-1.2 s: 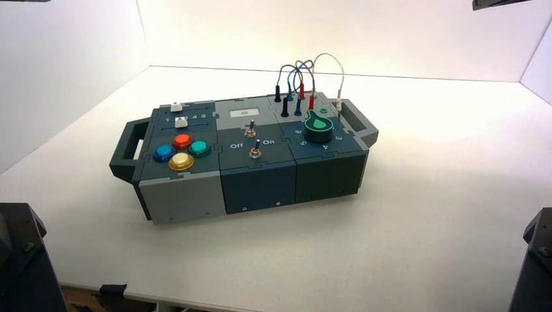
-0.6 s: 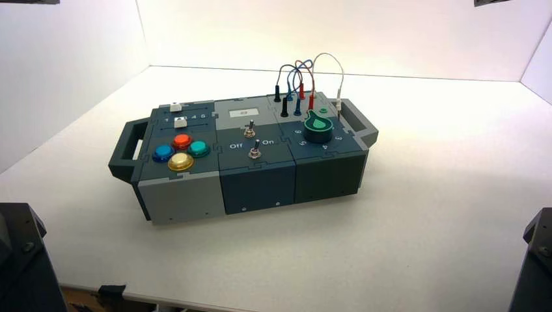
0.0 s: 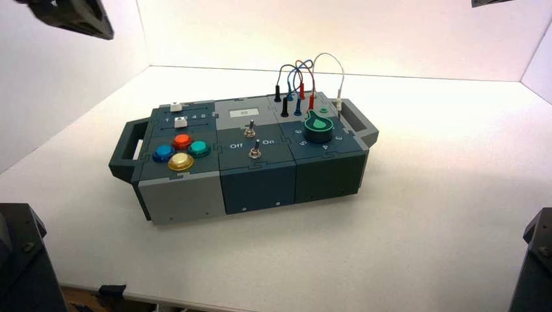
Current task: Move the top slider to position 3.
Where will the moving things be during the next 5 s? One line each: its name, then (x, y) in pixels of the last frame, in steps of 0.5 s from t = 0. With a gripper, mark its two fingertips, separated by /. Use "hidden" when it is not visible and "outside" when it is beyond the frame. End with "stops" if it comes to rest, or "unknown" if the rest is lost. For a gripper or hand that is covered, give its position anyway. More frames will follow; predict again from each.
robot's left gripper: (99, 34)/(99, 34) (133, 61)/(133, 61) (161, 84)/(161, 84) (167, 95)/(167, 95) (169, 96)/(169, 96) (169, 103)/(169, 103) (170, 101)/(170, 101) (170, 100)/(170, 100) (175, 103)/(175, 103) stops

